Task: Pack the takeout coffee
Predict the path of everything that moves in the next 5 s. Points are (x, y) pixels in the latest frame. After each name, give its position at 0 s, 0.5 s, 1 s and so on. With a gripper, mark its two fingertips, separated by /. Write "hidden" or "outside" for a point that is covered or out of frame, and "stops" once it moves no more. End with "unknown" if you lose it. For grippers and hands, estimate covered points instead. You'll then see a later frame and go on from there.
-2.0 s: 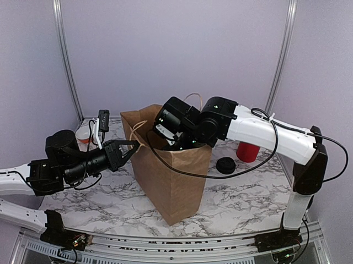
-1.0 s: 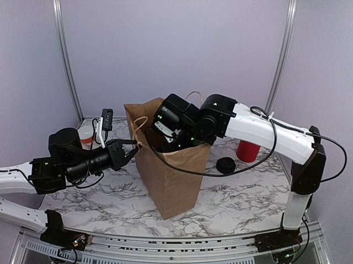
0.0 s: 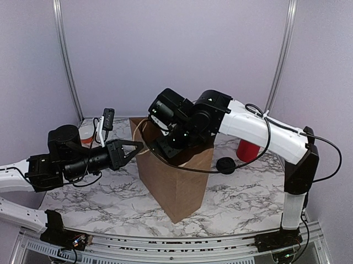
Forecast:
robot's left gripper: (142, 145)/(143, 145) (140, 140)/(140, 140) (138, 139)/(141, 139) (129, 137)/(138, 135) (111, 128)/(122, 124) (83, 127)/(101, 123) (75, 132)/(95, 128) (74, 136)/(94, 133) (70, 133)/(90, 131) (75, 126)/(96, 124) (70, 129)/(91, 127)
robot's right gripper: (155, 156)/(178, 142) (153, 148)/(178, 134) (153, 131)/(179, 119) (163, 117)/(188, 106) (191, 117)/(214, 107) (224, 127)/(246, 123) (236, 136)/(258, 137) (246, 137)/(267, 140) (240, 130)/(262, 132) (252, 115)/(272, 119) (253, 121)/(266, 123)

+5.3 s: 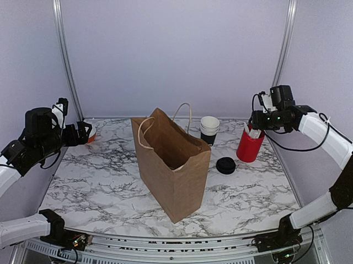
robot's right gripper: (248, 122)/(260, 123) (243, 124)/(253, 123) (242, 124)/(248, 123) (243, 123)/(245, 123) (246, 118)/(246, 118) (250, 111)/(250, 111) (249, 113)/(255, 112) (247, 116)/(254, 114) (245, 120)/(249, 119) (246, 120)/(248, 120) (250, 110)/(250, 110)

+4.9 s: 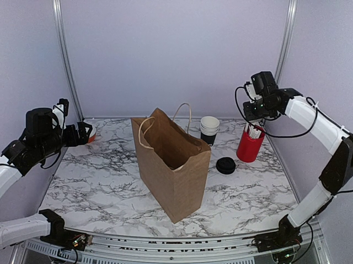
white wrapped straw: (247, 133) (254, 114) (255, 91) (245, 68) (225, 70) (206, 84) (197, 98) (183, 119) (173, 139) (175, 166) hidden
robot's right gripper: (249, 113)/(249, 113) (263, 92)/(263, 92) (273, 75)/(273, 75) (277, 60)/(277, 60) (262, 61)/(262, 61) (244, 70)/(244, 70) (227, 81)/(227, 81) (208, 97)/(208, 97) (192, 115)/(192, 115) (186, 126)/(187, 125) (188, 131)/(197, 125)

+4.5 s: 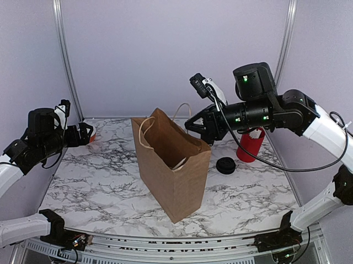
robot's left gripper: (71, 131)/(92, 128) (71, 131)/(92, 128) (73, 132)/(93, 129) (77, 144)/(96, 137) (81, 158)/(99, 152) (74, 150)/(94, 146) (57, 147)/(76, 139) (59, 151)/(77, 145) (62, 150)/(81, 146) stops
robot's right gripper: (185, 126)/(187, 125) (189, 132)/(198, 125) (221, 135)/(241, 128) (250, 152)/(270, 152) (272, 154)/(290, 160) (267, 153)/(286, 157) (264, 148)/(283, 151) (262, 144)/(281, 146) stops

